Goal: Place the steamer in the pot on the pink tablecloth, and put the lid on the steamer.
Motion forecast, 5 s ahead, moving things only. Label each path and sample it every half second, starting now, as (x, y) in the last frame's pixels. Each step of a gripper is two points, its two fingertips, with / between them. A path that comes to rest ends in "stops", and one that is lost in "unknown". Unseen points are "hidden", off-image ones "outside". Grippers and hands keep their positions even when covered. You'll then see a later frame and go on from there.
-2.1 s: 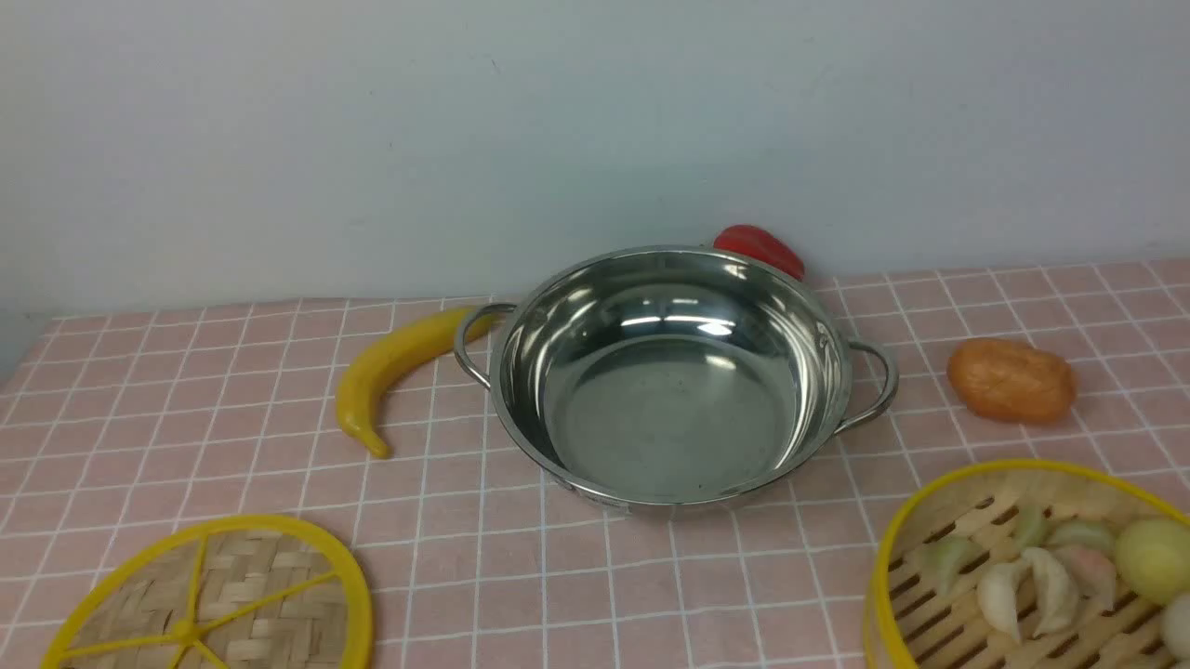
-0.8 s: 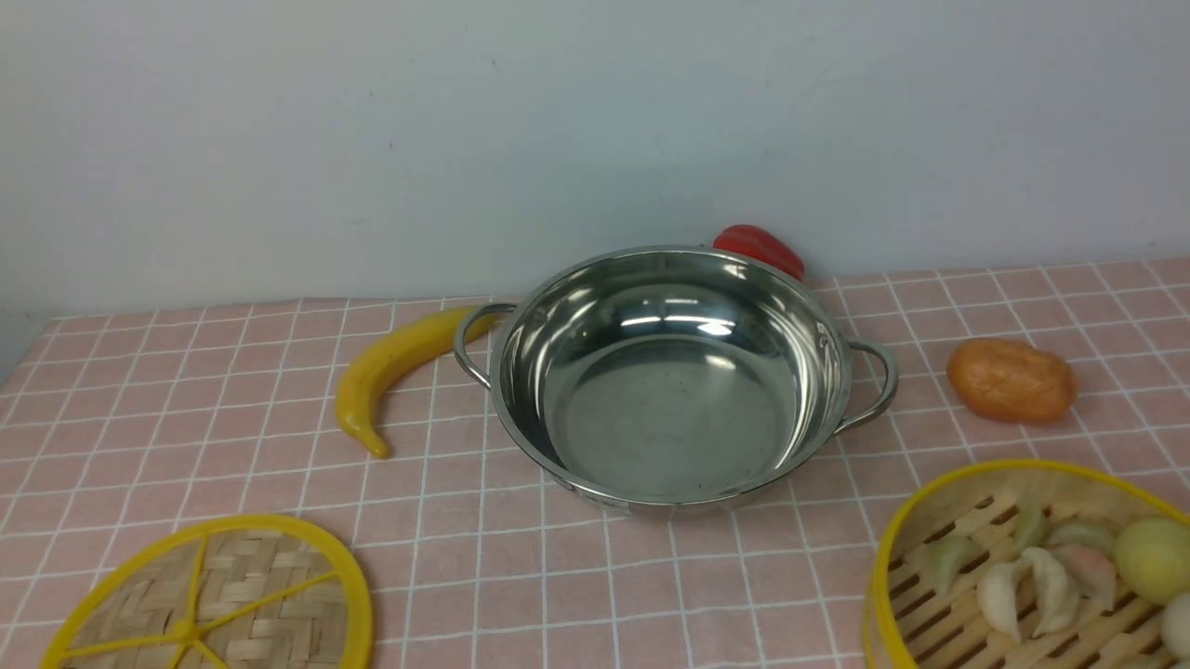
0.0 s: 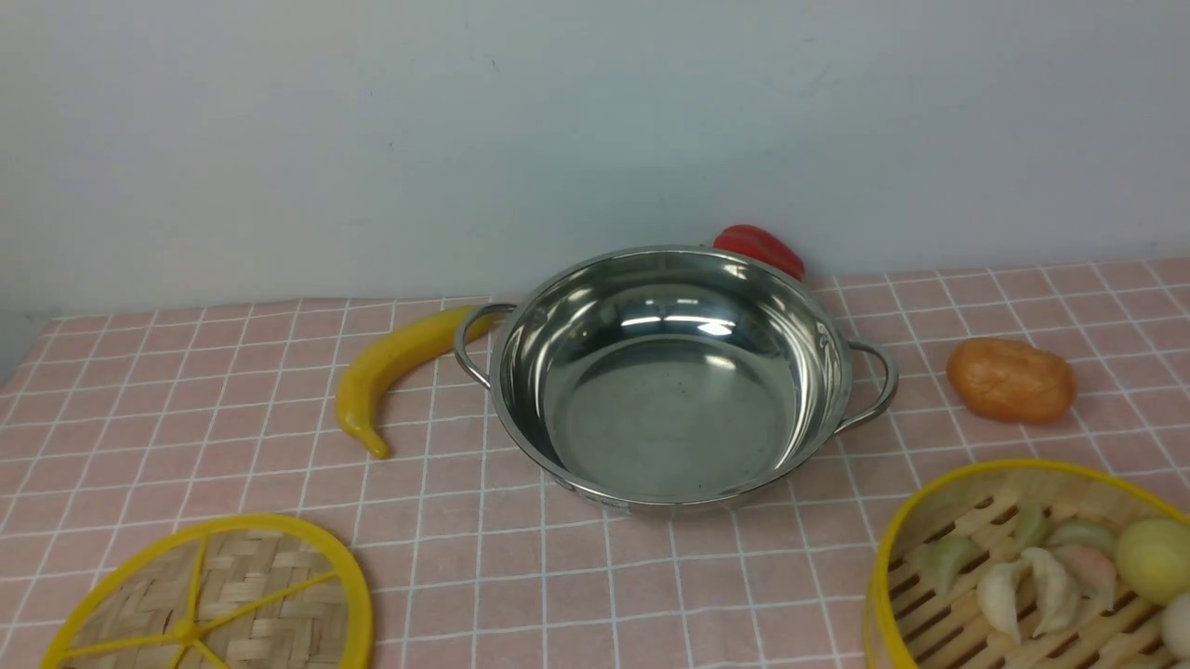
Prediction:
bamboo steamer basket with dumplings: (1049, 598) (1049, 598) (1049, 598) (1049, 598) (1049, 598) (1059, 517) (971, 386) (778, 298) (700, 337) (691, 368) (684, 377)
robot's right gripper: outside (1167, 645)/outside outside outside outside outside (973, 544)/(979, 530) (686, 383)/(689, 371) (695, 443)/(696, 431) (690, 483)/(691, 472) (680, 502)/(683, 463)

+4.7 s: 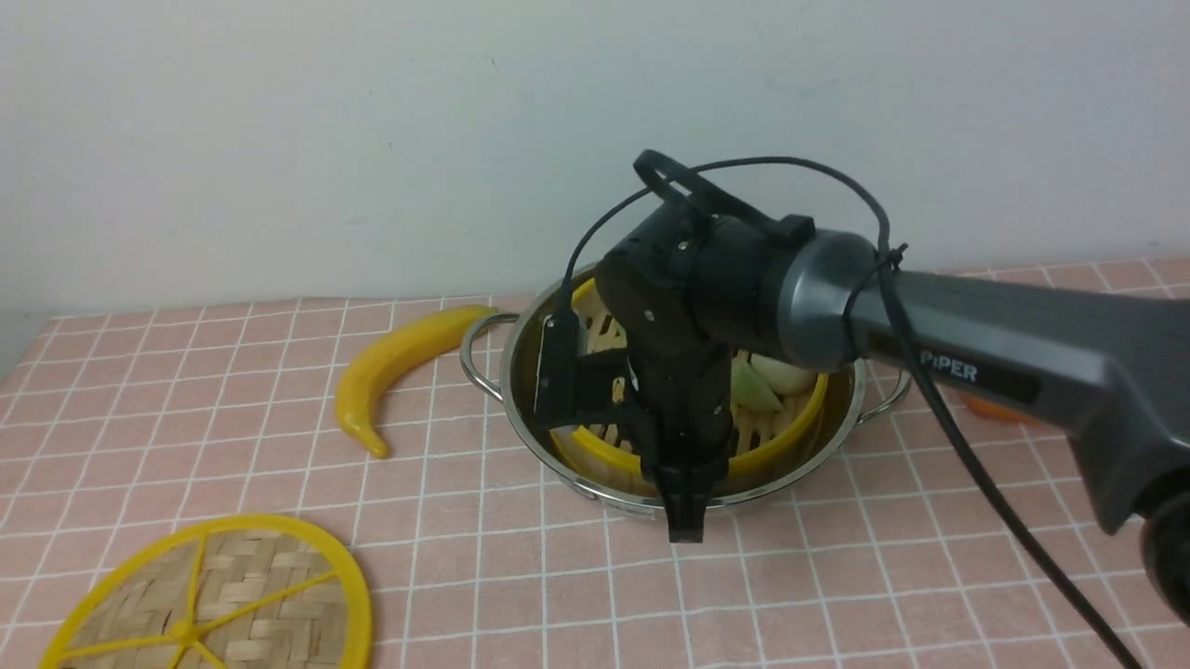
robot's right gripper: (687, 489)/(688, 478) (662, 477)/(670, 418) (590, 203)/(598, 194) (557, 316)/(557, 316) (564, 343)/(564, 343) (528, 175)/(530, 175) (541, 175)/(546, 173) (1107, 288)/(1121, 283) outside outside outside

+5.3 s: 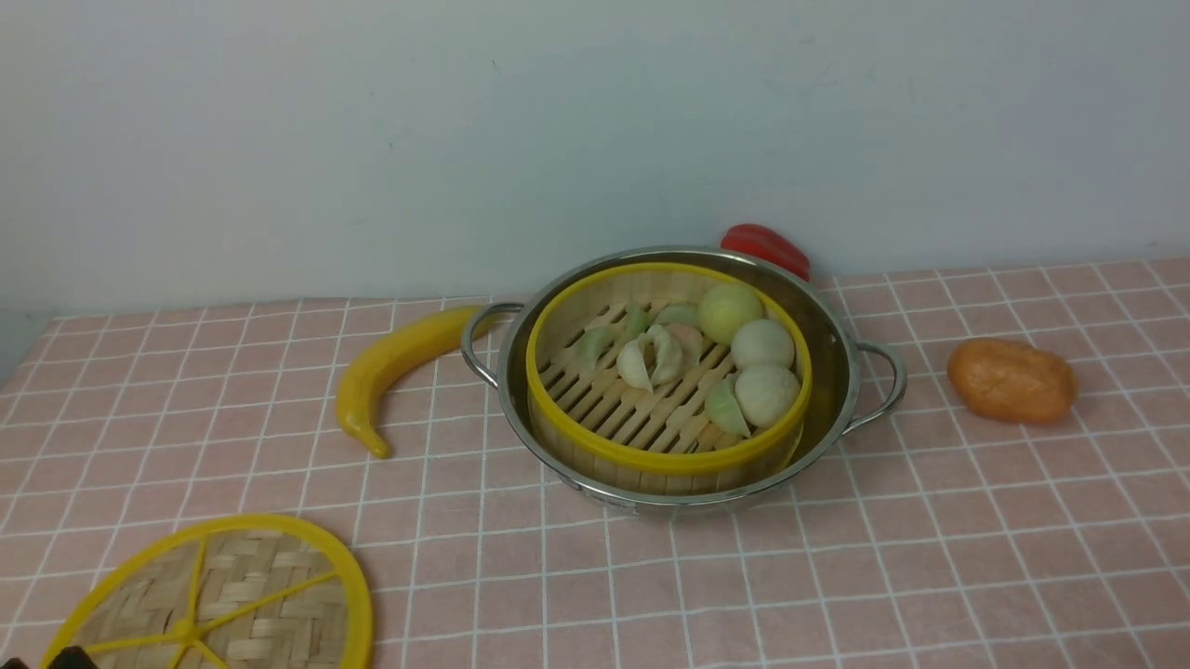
woven lid with yellow rim: (201, 639) (201, 639) (201, 639) (201, 639) (201, 639) (312, 553) (497, 408) (621, 313) (651, 306) (664, 334) (664, 340)
robot's left gripper: outside outside/(30, 595) outside (121, 592)/(167, 589) (162, 640)/(203, 639) (177, 556)/(198, 558) (432, 234)/(445, 250) (607, 270)/(611, 289) (635, 267)/(640, 285) (647, 286)/(652, 304) (652, 298)/(655, 316)

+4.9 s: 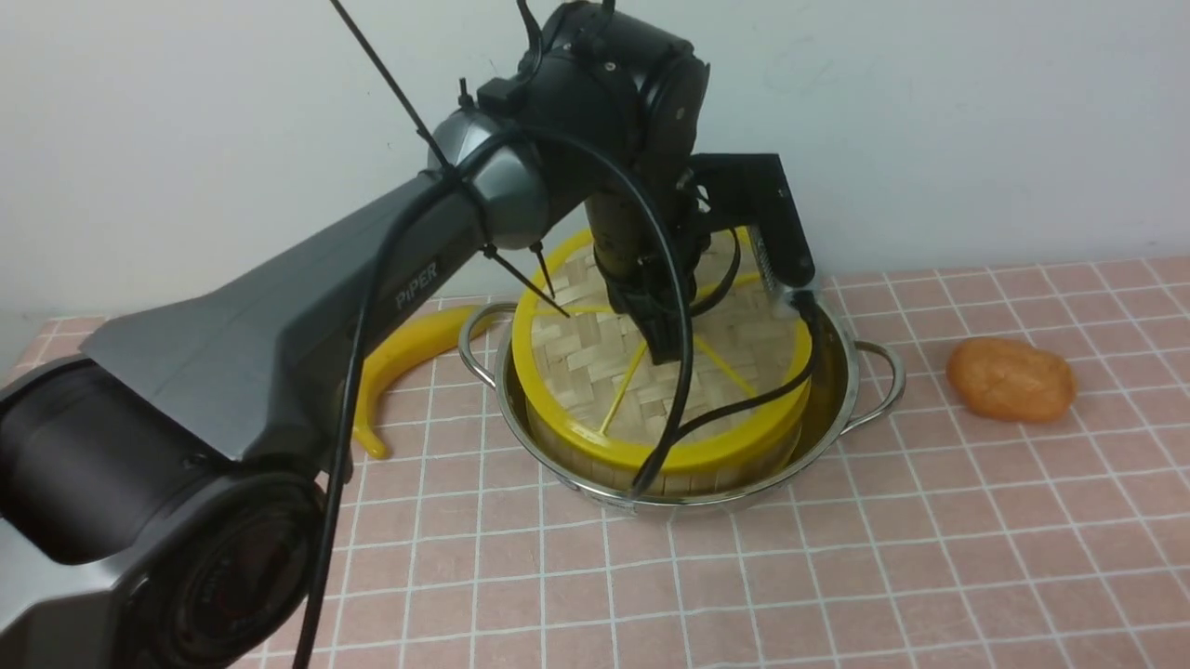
robot's left gripper: (652, 298)/(655, 316) (653, 292)/(656, 310) (663, 290)/(665, 308) (662, 288)/(665, 305) (672, 308)/(673, 325) (669, 283)/(679, 321) (581, 30)/(622, 88) outside (394, 115)/(396, 116) (90, 548)/(96, 549) outside

